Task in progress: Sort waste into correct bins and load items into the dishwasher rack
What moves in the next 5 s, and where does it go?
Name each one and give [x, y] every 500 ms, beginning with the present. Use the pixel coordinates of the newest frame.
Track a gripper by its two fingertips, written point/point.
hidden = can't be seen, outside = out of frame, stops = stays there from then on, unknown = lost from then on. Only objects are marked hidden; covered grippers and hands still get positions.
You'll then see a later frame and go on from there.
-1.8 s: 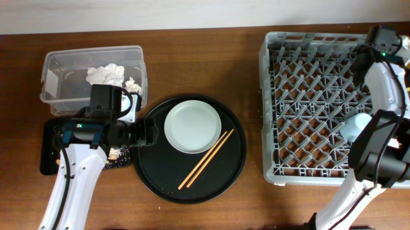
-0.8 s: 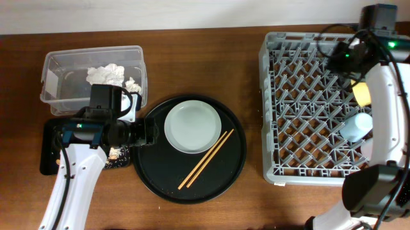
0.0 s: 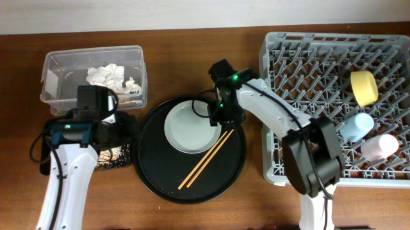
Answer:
pale grey plate: [193, 127] [190, 127] [244, 66] [272, 65] [300, 63] [328, 61] [327, 67] [324, 75] [319, 80] stops
robot's right gripper: [212, 124]/[226, 123] [218, 126]/[218, 126] [277, 68]/[277, 68] [360, 59]/[361, 59] [345, 71]/[345, 71] [352, 68]/[352, 68] [351, 82]/[352, 82] [344, 92]/[344, 92] [332, 99]/[339, 102] [257, 107]/[271, 110] [207, 158]/[219, 160]

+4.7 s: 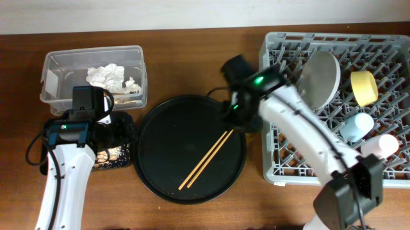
wooden chopstick: [210, 158] [213, 159] [216, 160] [231, 136] [281, 127] [278, 127] stops
wooden chopstick: [202, 160] [199, 159] [196, 158] [183, 160] [184, 160] [184, 160] [186, 159] [212, 139] [258, 113] [282, 118] [279, 125]
robot's right gripper: [225, 127]/[239, 129] [207, 159]/[219, 161] [215, 162]/[218, 162] [230, 142]/[231, 142] [281, 126]/[281, 127] [268, 107]/[277, 107] [184, 157]/[196, 152] [201, 166]/[201, 166] [281, 112]/[282, 112] [280, 119]/[286, 119] [277, 116]/[294, 116]

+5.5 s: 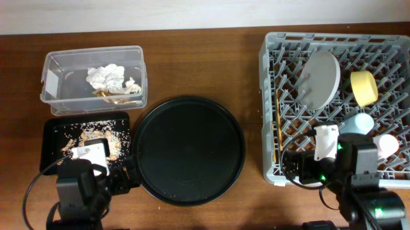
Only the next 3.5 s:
robot's left gripper: [101, 164]/[136, 156] [100, 165]/[135, 158] [100, 165]/[135, 158] [100, 165]/[135, 158] [102, 165]/[137, 159] [111, 145]/[146, 147] stops
robot's right gripper: [282, 152]/[314, 148] [284, 154]/[317, 150] [286, 138]/[320, 133] [286, 140]/[319, 138] stops

